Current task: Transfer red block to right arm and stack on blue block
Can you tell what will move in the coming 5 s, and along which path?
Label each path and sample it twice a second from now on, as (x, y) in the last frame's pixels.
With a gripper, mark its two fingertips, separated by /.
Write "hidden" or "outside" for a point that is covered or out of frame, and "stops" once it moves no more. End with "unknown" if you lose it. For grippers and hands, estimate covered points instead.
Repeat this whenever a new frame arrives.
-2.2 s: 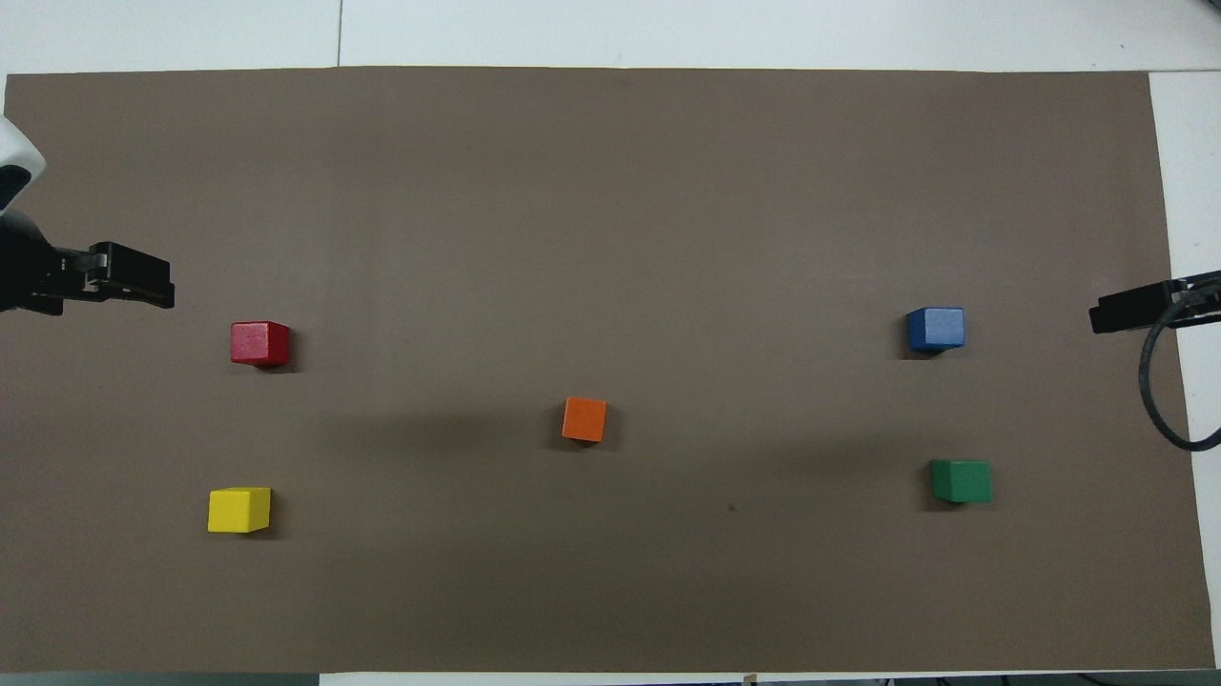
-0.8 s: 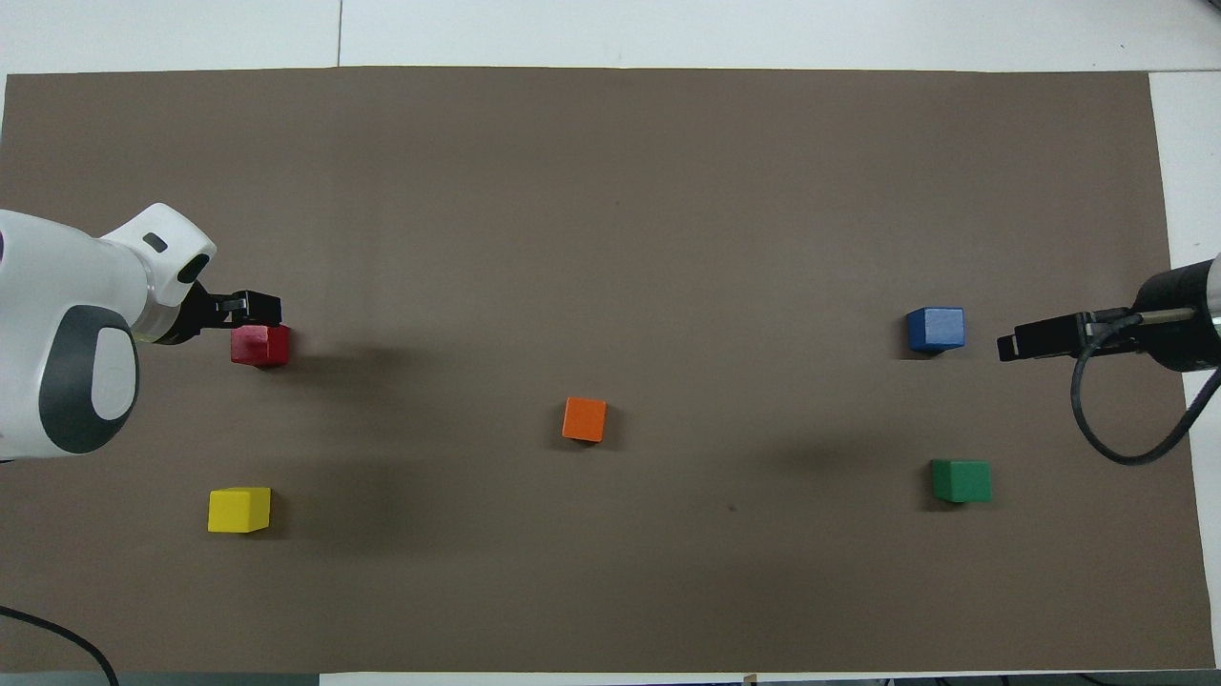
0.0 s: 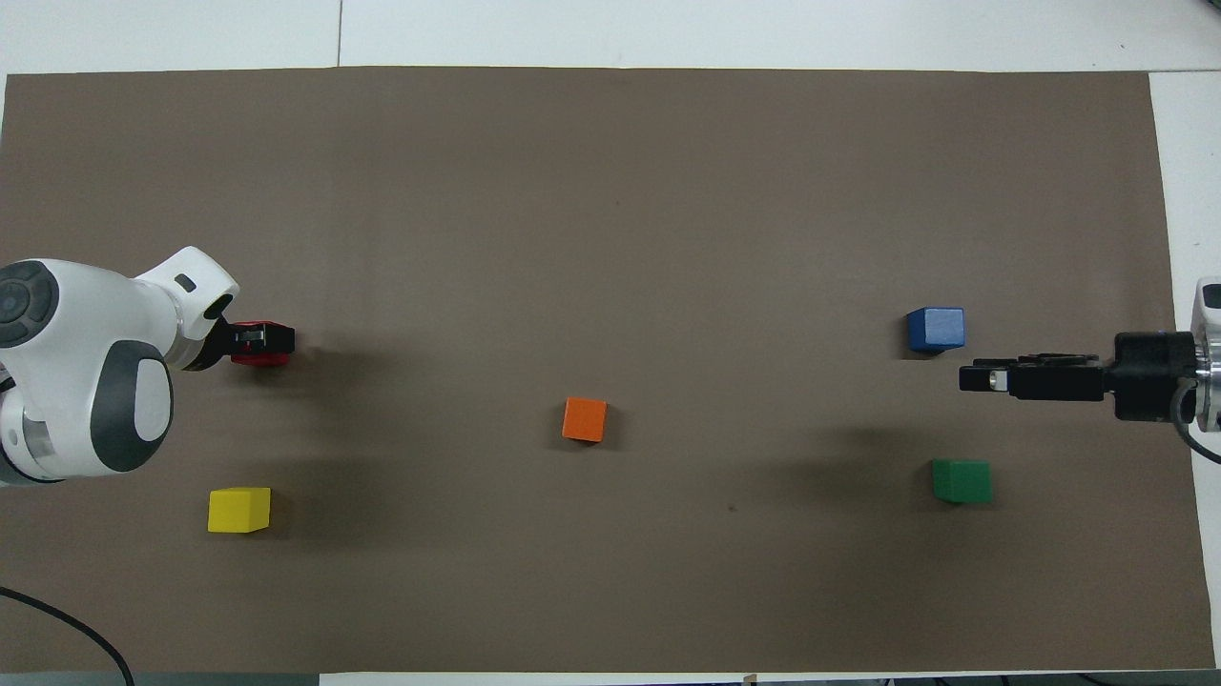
red block: (259, 343) (253, 333) (301, 347) (434, 409) (587, 421) (663, 450) (686, 480) (696, 485) (690, 483) (677, 480) (659, 450)
robot's left gripper: (282, 338)/(214, 342) (278, 334)/(239, 340) (288, 310)/(244, 331) (459, 376)/(425, 429) (618, 384)/(613, 451) (682, 421)/(684, 486) (691, 438)/(695, 501) (702, 446)/(706, 508) (693, 443)/(697, 504) (680, 418)/(689, 513) (560, 349)/(557, 457)
robot's right gripper: (972, 368)/(958, 376) (903, 366)/(920, 374) (819, 390)/(870, 399) (762, 407)/(848, 411) (704, 439)/(799, 435) (666, 460)/(760, 451) (656, 452)/(749, 448) (627, 454)/(715, 454) (640, 452)/(693, 451) (635, 454)/(688, 453) (623, 429)/(671, 426)

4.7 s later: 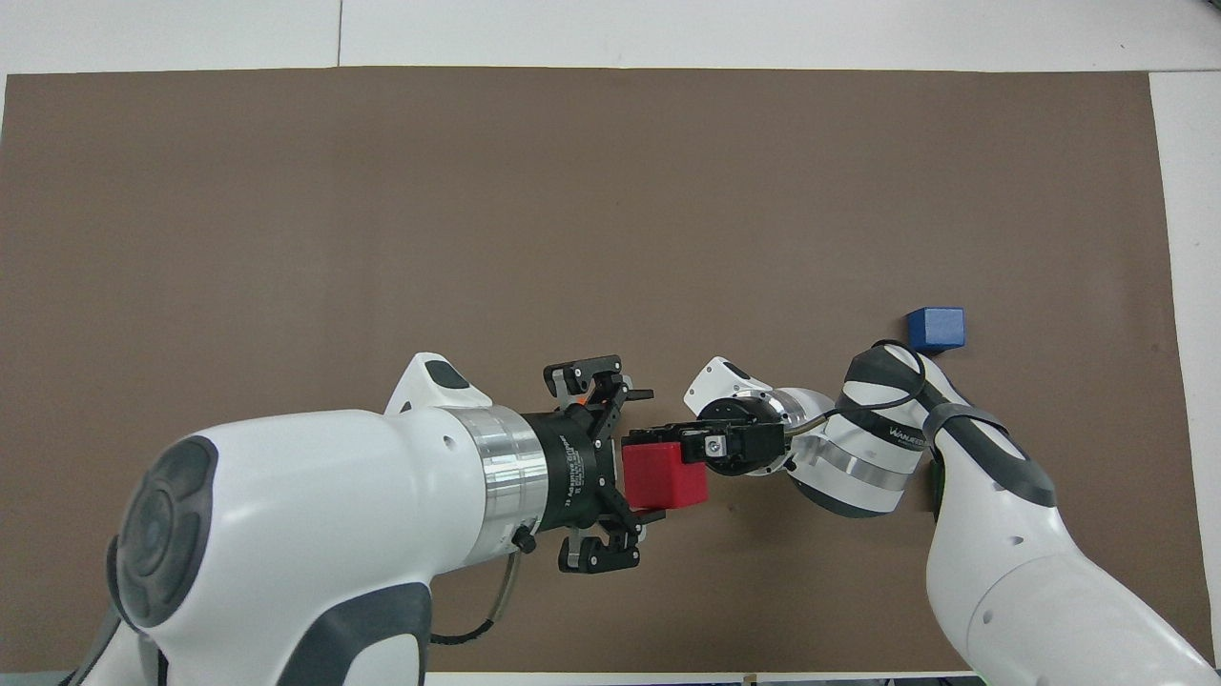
red block: (664, 476) (661, 432) (726, 402) (863, 449) (932, 457) (1043, 426) (1017, 384) (991, 347) (965, 326) (957, 318) (950, 320)
robot's left gripper: (646, 395)/(658, 504) (454, 292)/(443, 395) (272, 294)/(219, 368) (174, 285)/(80, 324) (165, 259)/(65, 281) (150, 340)/(48, 347) (175, 332)/(73, 333) (190, 333)/(87, 332) (188, 328)/(86, 327) (181, 306)/(77, 304) (174, 306)/(69, 305)
robot's right gripper: (630, 447)/(683, 447) (622, 409)/(670, 403) (689, 380)/(731, 361) (824, 425)/(835, 408) (918, 431)/(890, 429) (1054, 398)/(1003, 400) (1032, 360)/(983, 359) (1002, 328)/(958, 326) (985, 306)/(943, 306) (975, 298)/(933, 299) (964, 301)/(924, 299)

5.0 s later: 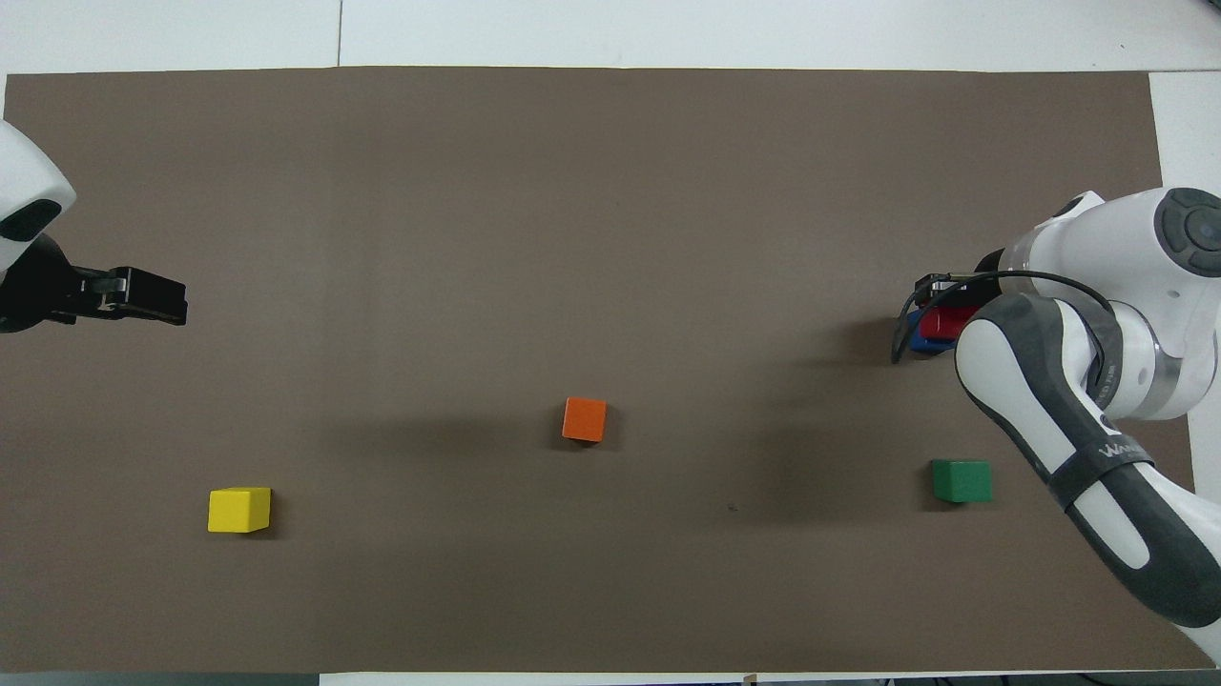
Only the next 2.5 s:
robot's right gripper: (964, 301)/(924, 299) (973, 303)/(930, 301) (992, 301)/(924, 296) (1081, 260)/(1000, 267) (1157, 308)/(1065, 317) outside/(1138, 351)

